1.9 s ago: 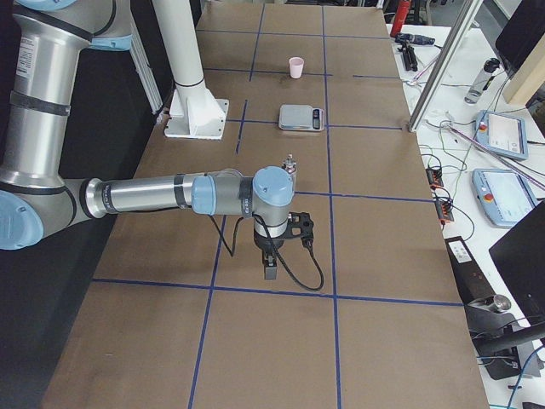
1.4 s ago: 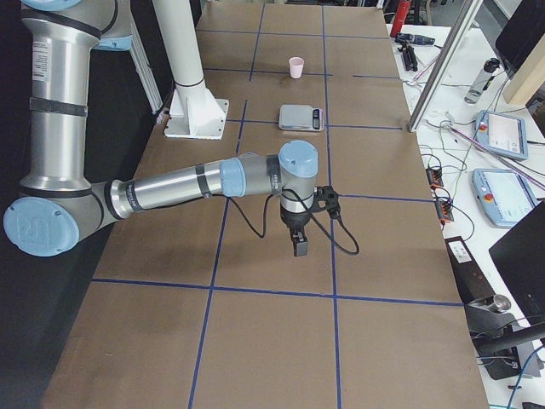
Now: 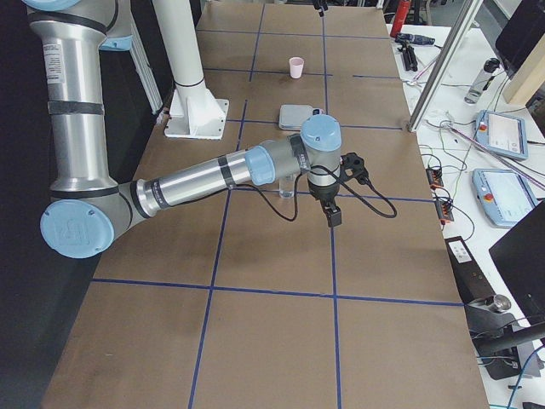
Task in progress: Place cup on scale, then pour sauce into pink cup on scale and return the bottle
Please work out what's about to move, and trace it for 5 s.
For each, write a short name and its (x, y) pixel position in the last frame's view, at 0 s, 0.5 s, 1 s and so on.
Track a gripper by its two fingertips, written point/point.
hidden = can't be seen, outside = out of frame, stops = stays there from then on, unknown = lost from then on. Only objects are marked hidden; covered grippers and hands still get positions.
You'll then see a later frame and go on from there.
pink cup: (296, 67) (296, 67) (296, 67) (296, 67) (296, 67) (298, 73) (300, 88) (302, 100) (302, 103) hidden hidden
robot's left gripper: (326, 9)/(322, 15) (314, 36)/(313, 40) (303, 48)/(302, 53) (298, 54)/(297, 59) (297, 58)/(297, 58) (302, 59)/(302, 59) (302, 76)/(302, 76) (302, 90)/(302, 90) (301, 93)/(301, 93) (300, 84)/(300, 90) (304, 44)/(298, 53)
robot's right gripper: (320, 200)/(332, 224) (319, 200)/(331, 225) (318, 200)/(331, 225) (318, 201)/(330, 226) (317, 202)/(329, 226) (316, 203)/(328, 227) (315, 203)/(327, 228) (314, 203)/(326, 228) (314, 204)/(326, 229) (315, 203)/(327, 227) (316, 176)/(327, 200)

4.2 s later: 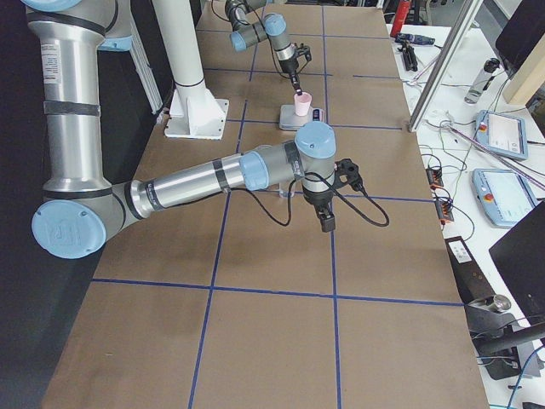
robot's left gripper: (300, 93)/(300, 94) (301, 67)/(299, 76) (310, 28)/(302, 37) outside/(311, 5) outside/(305, 3) outside outside stops
robot's right gripper: (314, 204)/(326, 229) (317, 198)/(330, 222) (312, 152)/(320, 175) (296, 121)/(299, 142) (284, 126)/(286, 146) (280, 133)/(283, 153) (283, 147)/(286, 166) (282, 157)/(285, 176) (281, 166)/(284, 184) (284, 170)/(287, 187) (285, 170)/(288, 187)

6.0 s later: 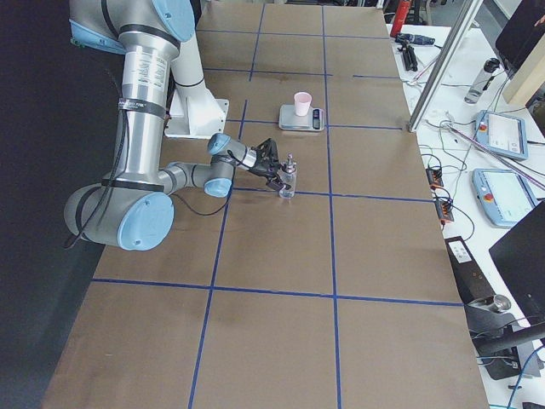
clear glass bottle with metal spout: (288, 179) (289, 177) (294, 163) (303, 147) (316, 132) (321, 121) (325, 111) (324, 109) stops
robot's right gripper: (287, 171)/(290, 188) (292, 170)/(294, 182) (295, 160)/(297, 172) (305, 143)/(308, 154) (317, 129)/(322, 134) (325, 113)/(329, 113) (327, 111)/(331, 110) (326, 111)/(330, 108) (322, 112)/(326, 104) stops

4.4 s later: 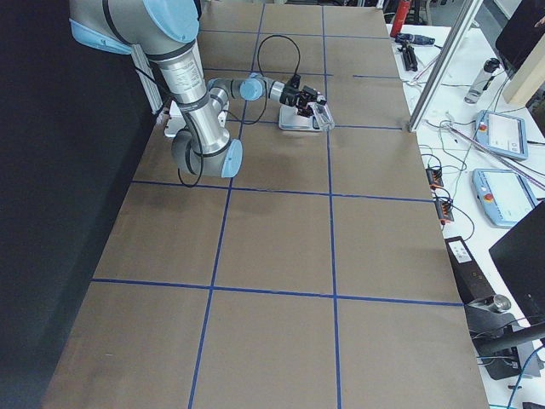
clear glass bottle with metal spout: (321, 114) (321, 112) (320, 111) (320, 110) (320, 111) (320, 112) (320, 111) (320, 110) (319, 108) (315, 101) (311, 102)
robot's right gripper: (322, 115)/(326, 104) (321, 114)/(324, 102) (322, 112)/(324, 100) (322, 112)/(323, 101) (322, 113)/(323, 101) (322, 113)/(323, 101) (322, 113)/(323, 101) (322, 113)/(323, 101) (321, 108)/(322, 97) (315, 106)/(317, 101) (310, 88)/(314, 90)

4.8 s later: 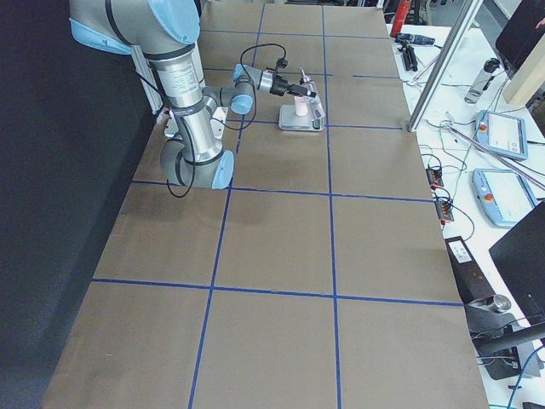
clear glass bottle with metal spout: (313, 98) (310, 106) (308, 113) (306, 125) (305, 147) (303, 157) (301, 166) stops
robot's right gripper: (313, 98)/(316, 97) (309, 83)/(313, 86) (307, 95)/(311, 101) (309, 121)/(311, 130) (308, 142)/(307, 153) (305, 153)/(303, 165) (306, 161)/(304, 172) (306, 163)/(304, 174) stops

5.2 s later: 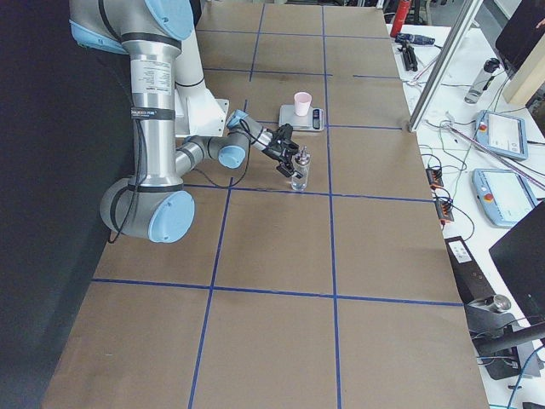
robot's right gripper: (305, 161)/(302, 177) (307, 158)/(304, 174) (303, 157)/(300, 173) (292, 162)/(290, 177) (284, 172)/(282, 188) (285, 185)/(284, 200) (302, 201)/(303, 213) (316, 215)/(322, 227) (326, 223)/(337, 241) (315, 240)/(322, 266) (299, 262)/(301, 291)

